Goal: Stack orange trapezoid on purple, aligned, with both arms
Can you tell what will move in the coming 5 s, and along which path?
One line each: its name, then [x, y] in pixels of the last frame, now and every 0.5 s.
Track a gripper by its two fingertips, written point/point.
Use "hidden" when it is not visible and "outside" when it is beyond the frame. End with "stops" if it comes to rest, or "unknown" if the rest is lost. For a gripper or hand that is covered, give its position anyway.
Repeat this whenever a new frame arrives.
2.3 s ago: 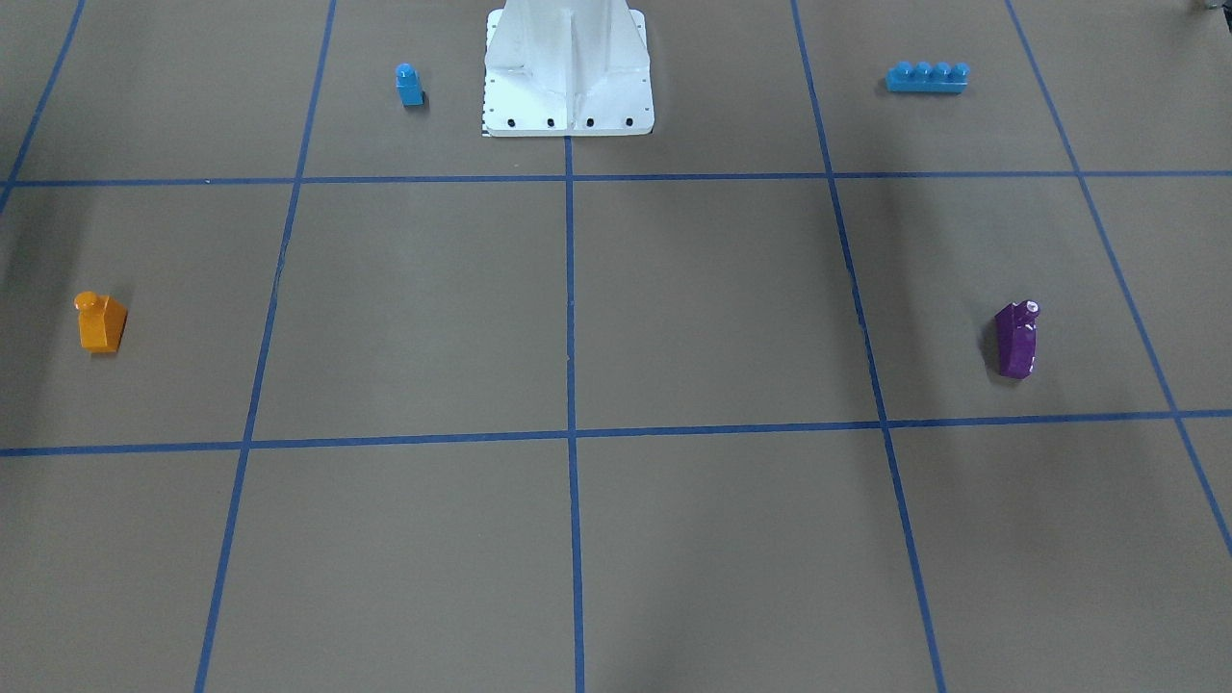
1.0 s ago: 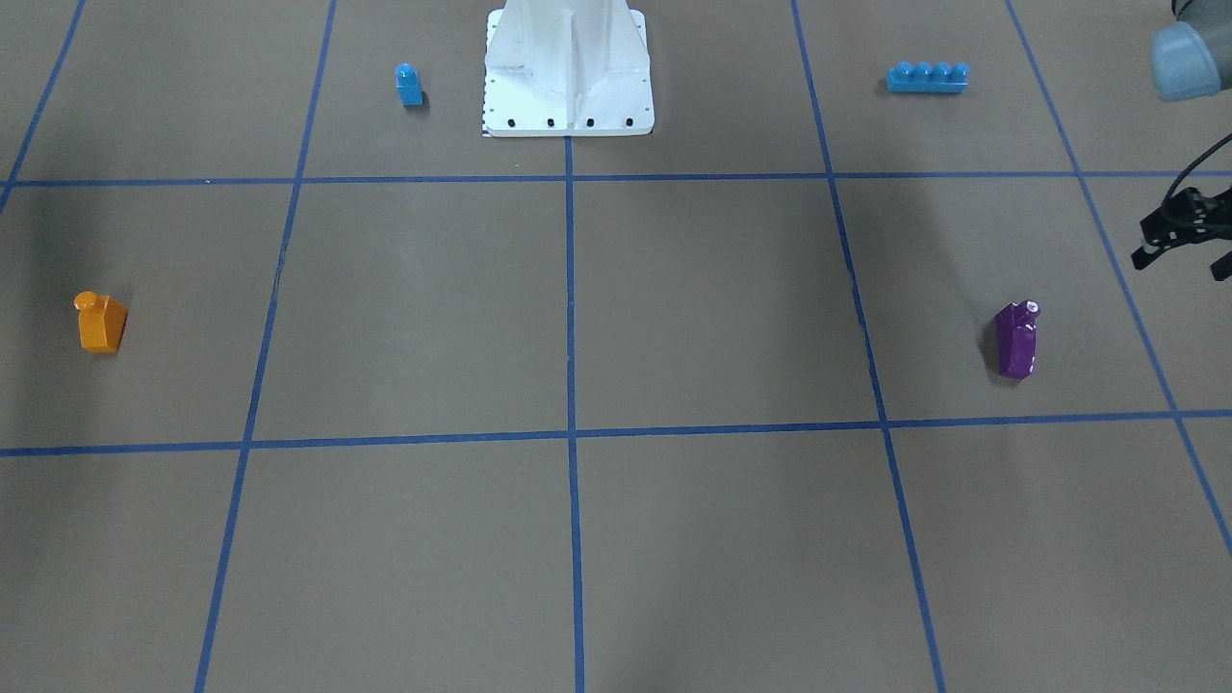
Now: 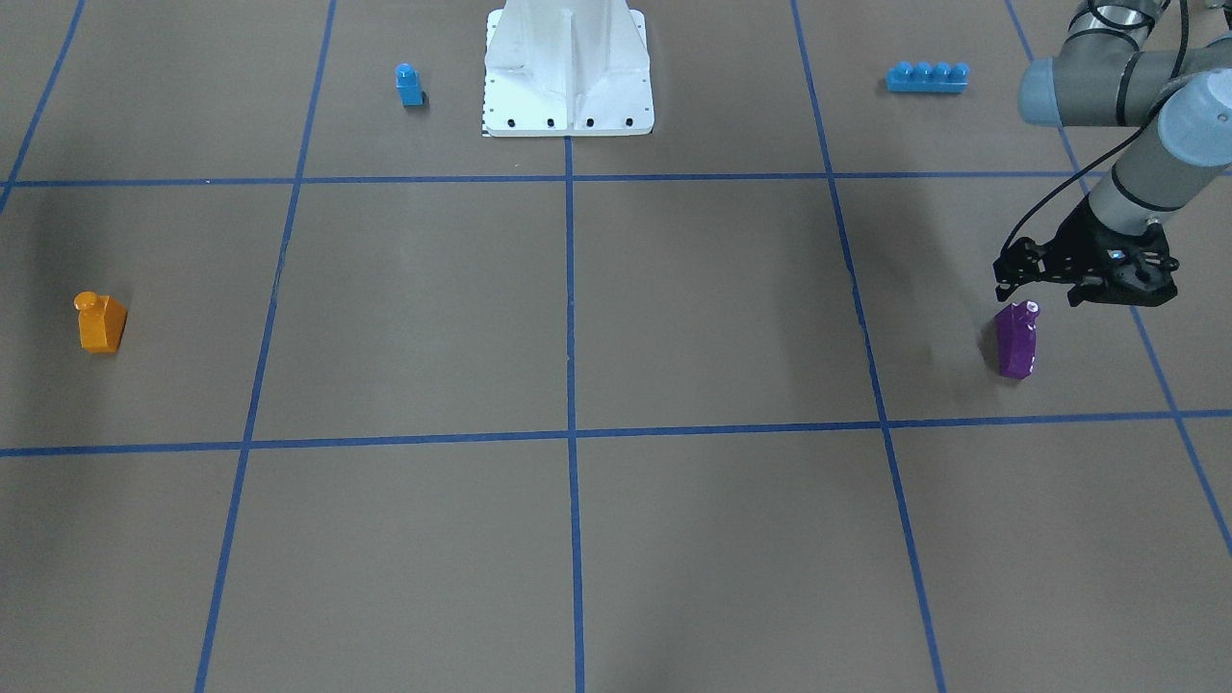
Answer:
purple trapezoid block: [1016, 339] [1012, 339] [1007, 340] [1003, 341] [867, 359] [731, 377] [628, 383] [566, 381] stops
robot's left gripper: [1066, 304]/[999, 298] [1059, 330]/[994, 323] [1048, 339]/[997, 334] [1014, 336]/[990, 332] [936, 368]/[911, 362] [763, 385]/[737, 374] [618, 383]/[596, 368] [585, 381]/[565, 366] [578, 378]/[548, 357] [589, 399]/[530, 359] [656, 396]/[582, 358]
robot's right gripper: outside outside outside outside outside outside outside outside outside outside [6, 329]/outside

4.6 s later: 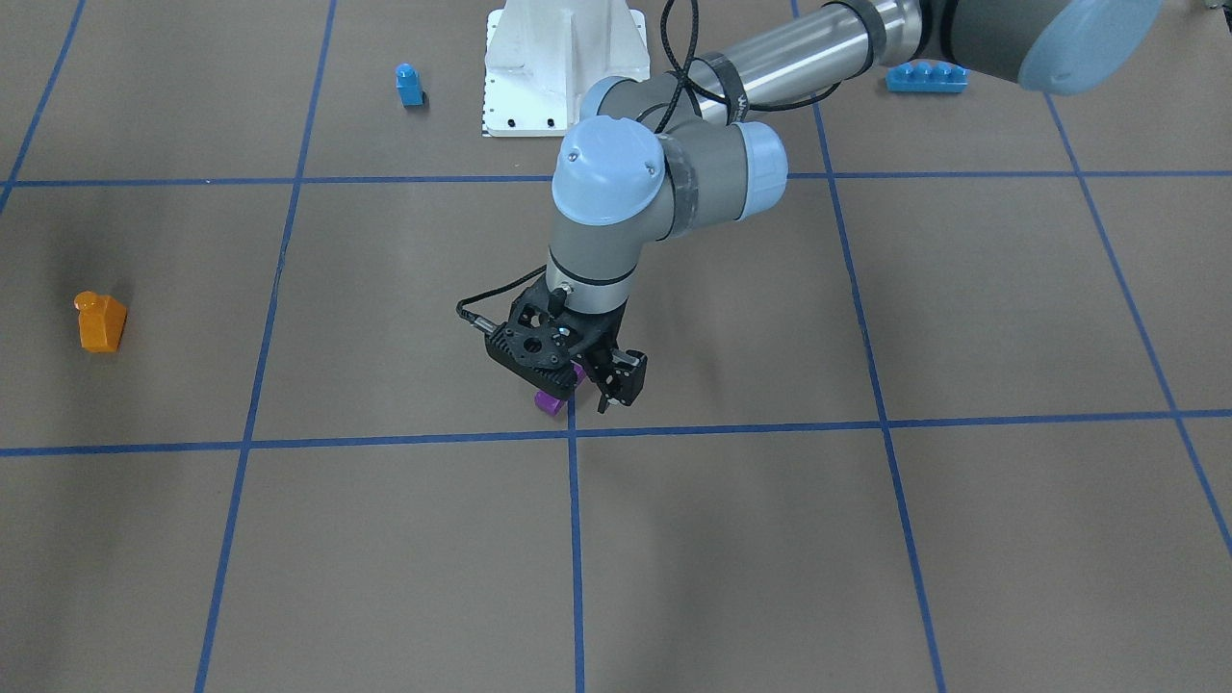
orange trapezoid block: [100, 321] [100, 321] [100, 321] [100, 321] [100, 321] [89, 323] [87, 338] [168, 379] [364, 386] [490, 358] [560, 343]
robot's left gripper: [597, 404]/[535, 364] [677, 387]/[601, 350] [713, 383]/[635, 348] [718, 384]/[640, 350] [717, 383]/[639, 350] [717, 383]/[640, 350] [751, 385]/[674, 352] [920, 429]/[835, 397] [1175, 421]/[1079, 390] outside/[1184, 362] outside/[1187, 356]
robot's right gripper: outside [38, 326]/outside [105, 319]/[35, 320] [136, 320]/[67, 321] [139, 319]/[76, 321] [115, 320]/[89, 321] [82, 330]/[58, 332] [174, 375]/[146, 375] [432, 387]/[402, 379] [573, 352]/[549, 335] [584, 348]/[564, 329]

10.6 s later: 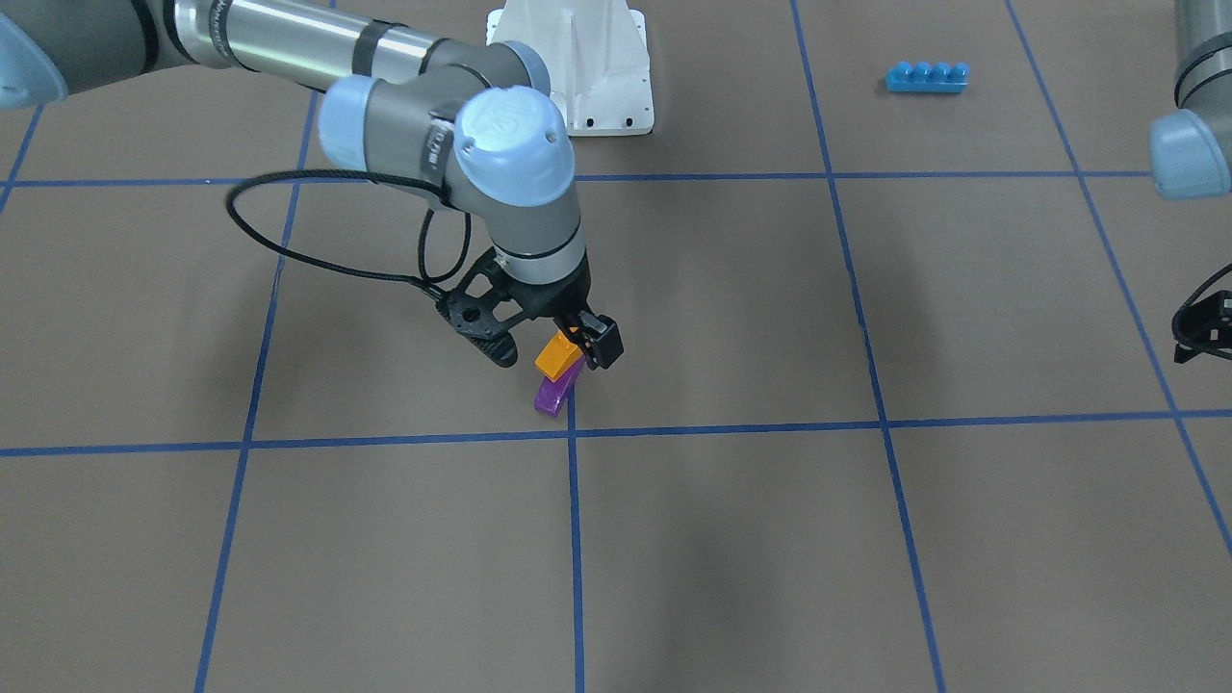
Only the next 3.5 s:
robot's left gripper: outside/[1180, 358] outside/[1195, 348] outside outside outside stops
robot's right gripper: [594, 365]/[538, 319] [412, 319]/[335, 285] [60, 338]/outside outside outside outside outside outside

